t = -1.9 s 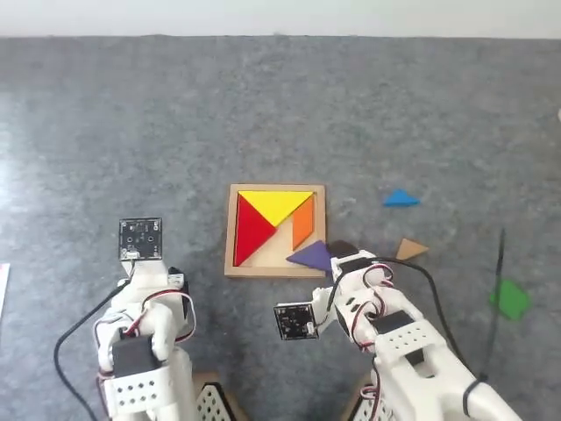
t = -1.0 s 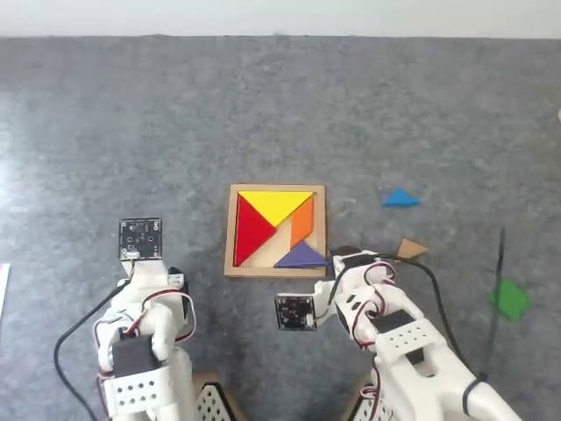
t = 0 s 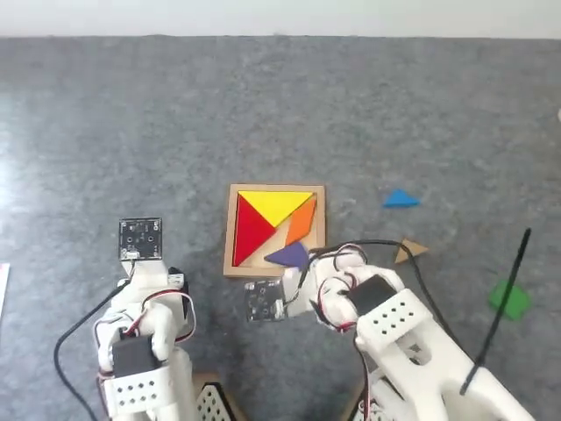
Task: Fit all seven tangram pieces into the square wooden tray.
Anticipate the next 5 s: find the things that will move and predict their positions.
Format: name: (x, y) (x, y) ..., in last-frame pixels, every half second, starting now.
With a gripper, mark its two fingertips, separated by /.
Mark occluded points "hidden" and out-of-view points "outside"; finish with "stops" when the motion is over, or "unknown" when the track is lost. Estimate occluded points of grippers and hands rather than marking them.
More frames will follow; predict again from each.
purple triangle: (292, 257) (291, 257) (291, 256) (291, 257) (293, 262) (294, 268) (292, 268) (292, 268) hidden hidden hidden
right gripper: (309, 273)/(313, 253) (307, 273)/(309, 253) (305, 273)/(306, 253) (303, 273)/(303, 253) (303, 272)/(303, 251) (301, 273)/(301, 252) (299, 274)/(298, 254) (299, 273)/(298, 254) (302, 272)/(302, 252) (305, 270)/(307, 251) (304, 271)/(307, 255)

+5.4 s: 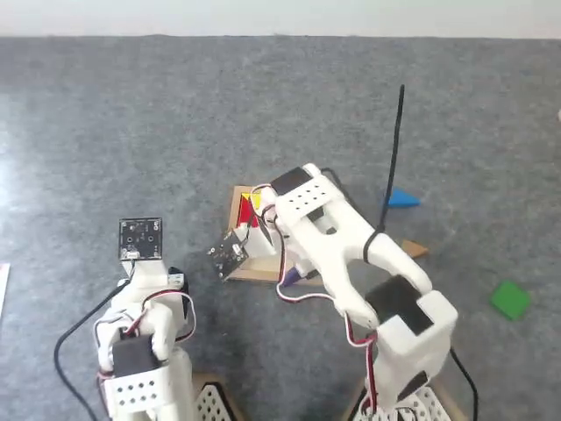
right gripper: (302, 273)/(308, 261) (301, 267)/(306, 256) (296, 249)/(301, 239) (291, 235)/(298, 226) (296, 245)/(303, 235) (293, 250)/(300, 240) (290, 256)/(297, 245) (290, 253)/(297, 242) (295, 243)/(303, 234) (302, 239)/(310, 230) (295, 243)/(303, 234)

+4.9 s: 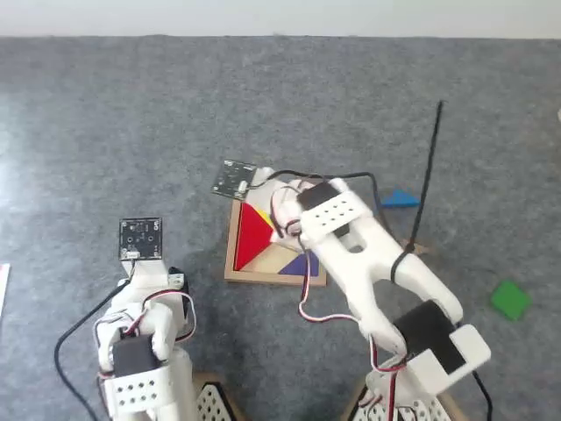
purple triangle: (304, 265) (314, 264) (317, 264) (317, 263) (317, 263) (317, 263) (317, 263) (317, 263) (317, 263) hidden hidden
square wooden tray: (278, 238) (287, 236) stops
right gripper: (293, 243)/(301, 234) (304, 243)/(312, 234) (337, 250)/(346, 239) (377, 260)/(386, 244) (409, 267)/(413, 245) (408, 263)/(411, 242) (407, 260)/(410, 242) (394, 259)/(397, 241) (339, 256)/(343, 240) (281, 265)/(285, 249) (274, 269)/(279, 253)

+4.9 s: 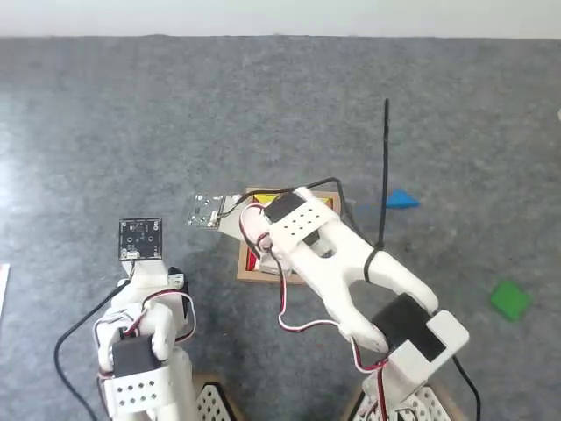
right gripper: (275, 268)/(280, 253) (270, 272)/(274, 256) (266, 277)/(271, 259) (274, 251)/(283, 235) (280, 264)/(288, 249) (283, 262)/(291, 247) (396, 264)/(413, 249) (472, 288)/(496, 271) (495, 305)/(520, 286) (498, 307)/(522, 288) (501, 310)/(523, 290)

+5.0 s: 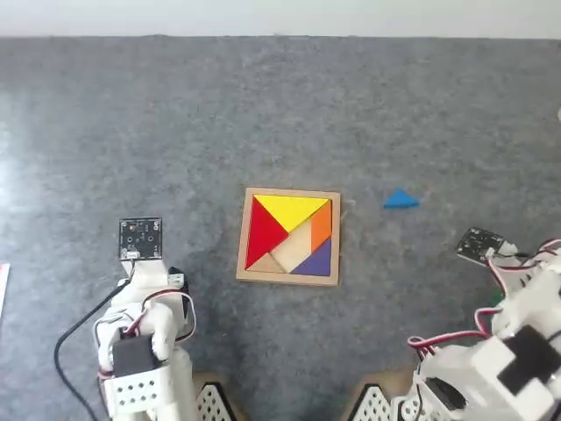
green square: (510, 300) (503, 290) (444, 265) (328, 241) hidden hidden hidden hidden (290, 253) stops
right gripper: (501, 310)/(523, 290) (493, 300)/(515, 281) (435, 276)/(455, 255) (311, 251)/(331, 232) (286, 249)/(309, 233) (282, 251)/(306, 236) (275, 258)/(298, 241) (268, 266)/(290, 246) (276, 239)/(297, 224) (279, 251)/(299, 235) (328, 218)/(346, 205)

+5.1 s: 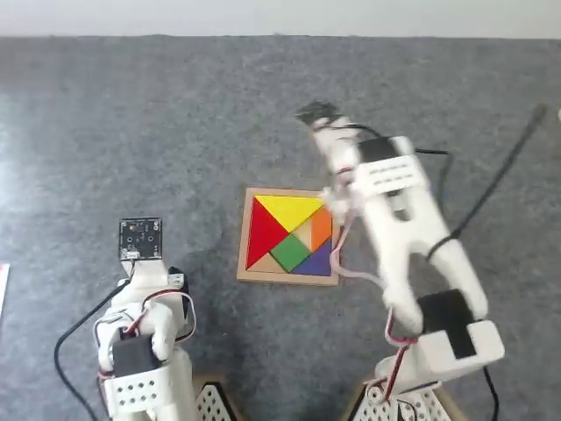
blue triangle: hidden hidden hidden hidden (387, 203) (343, 217) (300, 234) (298, 234) hidden (298, 222) (299, 221)
right gripper: (340, 209)/(358, 196) (364, 208)/(377, 194) (388, 208)/(396, 191) (398, 208)/(403, 191) (386, 210)/(390, 194) (344, 224)/(343, 208) (304, 241)/(298, 226) (302, 244)/(299, 227) (304, 240)/(307, 222) (308, 221)/(316, 207) (288, 210)/(300, 198)

